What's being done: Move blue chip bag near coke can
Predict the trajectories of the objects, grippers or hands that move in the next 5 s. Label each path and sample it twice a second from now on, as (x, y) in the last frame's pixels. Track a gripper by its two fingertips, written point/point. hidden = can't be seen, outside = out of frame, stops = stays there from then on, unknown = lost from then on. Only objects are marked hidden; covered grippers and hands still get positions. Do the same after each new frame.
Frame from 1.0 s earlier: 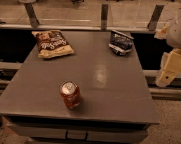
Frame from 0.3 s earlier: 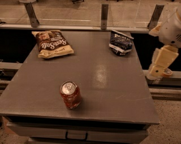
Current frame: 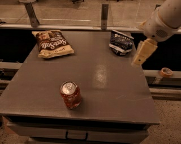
blue chip bag: (121, 43) (121, 43) (121, 43) (121, 43) (118, 42) (113, 41) (105, 40) (97, 51) (90, 62) (87, 70) (87, 80)
robot gripper: (134, 65)/(138, 28) (119, 57)/(127, 29) (110, 53)/(120, 32) (111, 52)/(118, 37) (109, 47)/(113, 38) (106, 41)/(106, 37) (98, 38)/(98, 35) (91, 48)/(90, 45) (85, 58)/(84, 55) (83, 65)/(81, 59) (85, 72)/(80, 59)

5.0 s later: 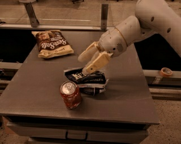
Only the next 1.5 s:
robot gripper: (85, 72)/(80, 59) (95, 78)/(82, 49) (105, 68)/(97, 38) (112, 58)/(110, 29)

